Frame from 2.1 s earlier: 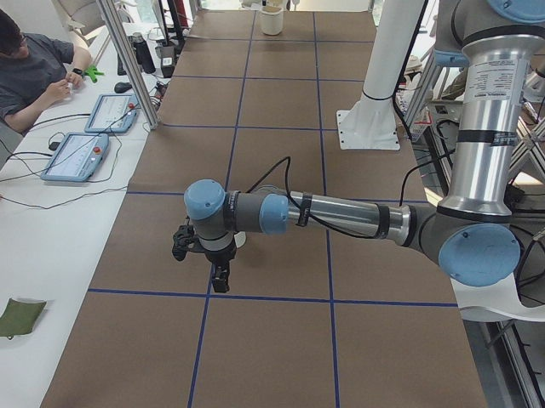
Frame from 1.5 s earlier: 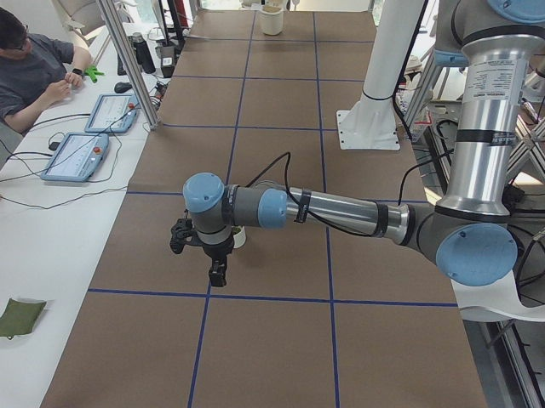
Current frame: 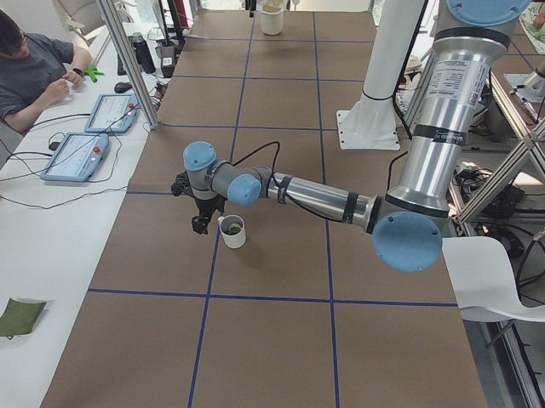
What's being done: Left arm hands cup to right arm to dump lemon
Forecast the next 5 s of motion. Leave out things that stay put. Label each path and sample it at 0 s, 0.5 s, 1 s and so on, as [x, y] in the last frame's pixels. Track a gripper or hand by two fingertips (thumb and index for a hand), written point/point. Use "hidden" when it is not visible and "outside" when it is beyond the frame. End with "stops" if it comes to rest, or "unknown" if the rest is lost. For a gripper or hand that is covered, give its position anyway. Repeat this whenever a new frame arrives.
white mug: [232, 231] [232, 231] [232, 231] [232, 231] [232, 230] [231, 223] [226, 204] [219, 174] [212, 145] [215, 127] [222, 113]
human hand on the left: [66, 82]/[69, 85] [65, 82]/[68, 84] [64, 82]/[66, 84] [60, 81]/[63, 83] [55, 79]/[58, 81] [49, 74]/[52, 77] [47, 71]/[50, 74] [51, 69]/[54, 72] stops
human hand on the right: [66, 77]/[71, 82] [66, 77]/[71, 82] [67, 77]/[72, 82] [65, 76]/[70, 81] [62, 73]/[64, 77] [57, 63]/[59, 68] [53, 56]/[56, 62] [53, 58]/[56, 64] stops
robot's left gripper: [205, 232]/[221, 213] [213, 235]/[227, 215] [214, 241]/[228, 223] [217, 242]/[229, 224] [218, 239]/[227, 227] [222, 228]/[223, 227] [211, 208]/[212, 207] [205, 176]/[205, 175] [208, 148]/[208, 147] [216, 126]/[216, 125] [223, 112]/[223, 112]
robot's right gripper: [251, 14]/[246, 7] [244, 15]/[240, 8] [240, 20]/[236, 14] [238, 22]/[234, 15] [238, 21]/[233, 15] [237, 21]/[233, 15] [235, 20]/[230, 14] [227, 33]/[220, 25] [230, 65]/[222, 55] [240, 86]/[233, 74] [245, 91]/[238, 78]

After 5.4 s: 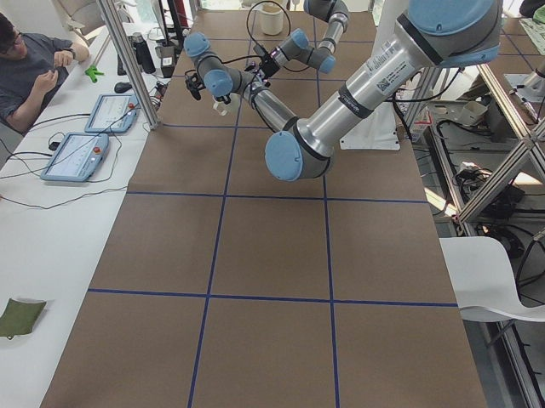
white mug: [227, 103] [232, 98] [236, 94] [237, 92] [239, 91] [240, 91] [240, 90] [240, 89] [241, 89] [241, 83] [243, 58]
robot's left gripper: [228, 103]/[228, 103] [232, 98]/[232, 97] [237, 94]/[236, 94] [239, 93]/[239, 92] [241, 92]/[241, 91] [243, 93]/[243, 92] [244, 91]/[244, 90] [245, 89]/[245, 88] [248, 91]/[246, 85] [244, 93]/[238, 75] [238, 100]/[230, 82]
robot's right gripper: [247, 93]/[239, 80] [248, 94]/[240, 81] [248, 95]/[240, 81] [248, 95]/[240, 81] [248, 95]/[240, 81] [248, 95]/[240, 81] [248, 95]/[240, 81] [248, 94]/[240, 82] [247, 94]/[240, 83] [247, 93]/[240, 82] [240, 75]/[236, 64]

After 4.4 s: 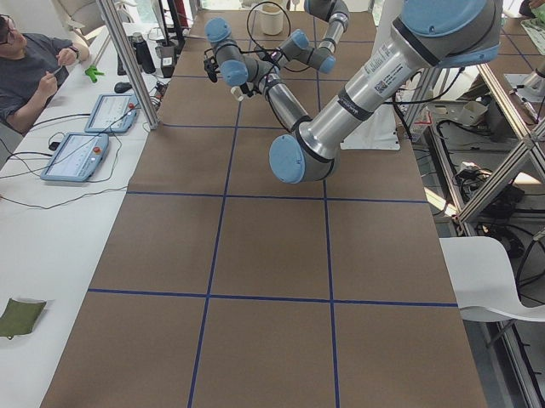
white mug: [241, 88] [243, 63] [244, 37] [248, 23] [252, 11] [255, 3] hidden hidden hidden hidden hidden
robot's left gripper: [247, 92]/[241, 77] [238, 100]/[231, 82] [236, 105]/[229, 86] [234, 141]/[232, 122] [237, 160]/[237, 141] [237, 160]/[237, 141] [237, 159]/[238, 139] [238, 161]/[239, 141] stops
robot's right gripper: [247, 94]/[240, 82] [240, 80]/[236, 69] [244, 48]/[241, 39] [253, 25]/[250, 18] [258, 12]/[255, 7] [263, 7]/[262, 6] [269, 2]/[270, 5] outside/[272, 5] outside/[271, 1] outside outside

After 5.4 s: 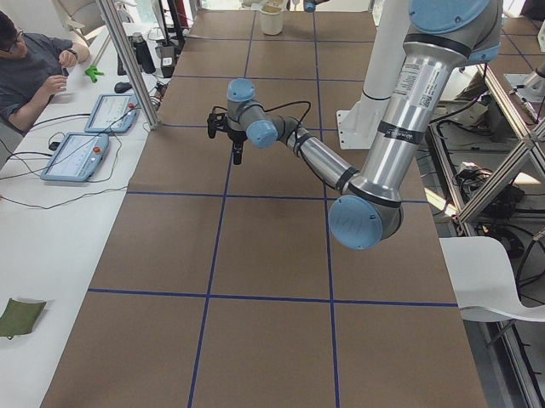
human hand on the left: [62, 76]/[66, 79] [54, 68]/[58, 70] [46, 59]/[50, 61] [39, 57]/[37, 53] [32, 56]/[23, 46] [39, 57]/[36, 52] [49, 59]/[53, 61] stops
human hand on the right: [60, 61]/[64, 67] [54, 59]/[58, 64] [48, 57]/[51, 61] [43, 54]/[46, 59] [38, 51]/[41, 57] [43, 53]/[47, 59] [50, 56]/[53, 61] stops
robot's left gripper: [237, 164]/[238, 145] [237, 164]/[238, 145] [237, 164]/[239, 145] [237, 164]/[239, 145] [238, 164]/[239, 145] [238, 164]/[239, 145] [239, 162]/[240, 143] [239, 162]/[240, 143] [240, 162]/[241, 143] [240, 155]/[240, 136] [241, 128]/[236, 108]
robot's right gripper: outside outside outside outside outside outside outside outside [218, 27]/[213, 16] [218, 66]/[212, 53] [225, 84]/[219, 70]

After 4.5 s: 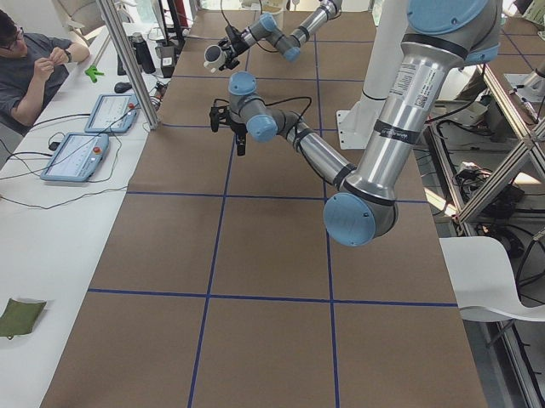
white mug: [215, 58] [221, 66] [227, 74] [233, 81] [235, 83] [237, 85] [239, 87] stops
robot's left gripper: [240, 154]/[240, 134] [241, 125]/[236, 106] [246, 108]/[238, 88] [246, 105]/[238, 85] [242, 101]/[235, 82] [242, 103]/[235, 85] [247, 102]/[241, 86] [250, 102]/[244, 88] [249, 101]/[245, 91] [250, 100]/[247, 91] [250, 97]/[249, 96]
robot's right gripper: [219, 68]/[213, 55] [226, 85]/[220, 70] [233, 91]/[228, 76] [237, 93]/[232, 76] [241, 95]/[236, 79] [242, 96]/[237, 80] stops

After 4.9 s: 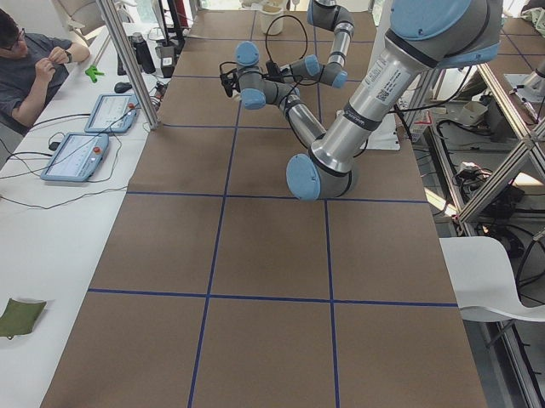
white mug: [243, 88] [234, 91] [226, 96] [217, 126] [207, 157] [200, 187] [228, 215] [241, 221] [254, 226] [261, 229] hidden
robot's left gripper: [250, 97]/[249, 95] [249, 96]/[249, 95] [231, 97]/[231, 96] [203, 114]/[203, 113] [188, 149]/[188, 148] [199, 190]/[200, 190] [229, 221]/[229, 220] [253, 230]/[253, 229] [260, 232]/[260, 229] [259, 230]/[259, 209] [233, 230]/[239, 209]
robot's right gripper: [246, 99]/[241, 82] [247, 99]/[242, 80] [247, 98]/[242, 80] [238, 91]/[231, 74] [222, 74]/[215, 61] [225, 50]/[218, 43] [236, 26]/[232, 23] [248, 22]/[245, 19] [252, 24]/[250, 20] [254, 20]/[251, 13] [260, 12]/[256, 4]

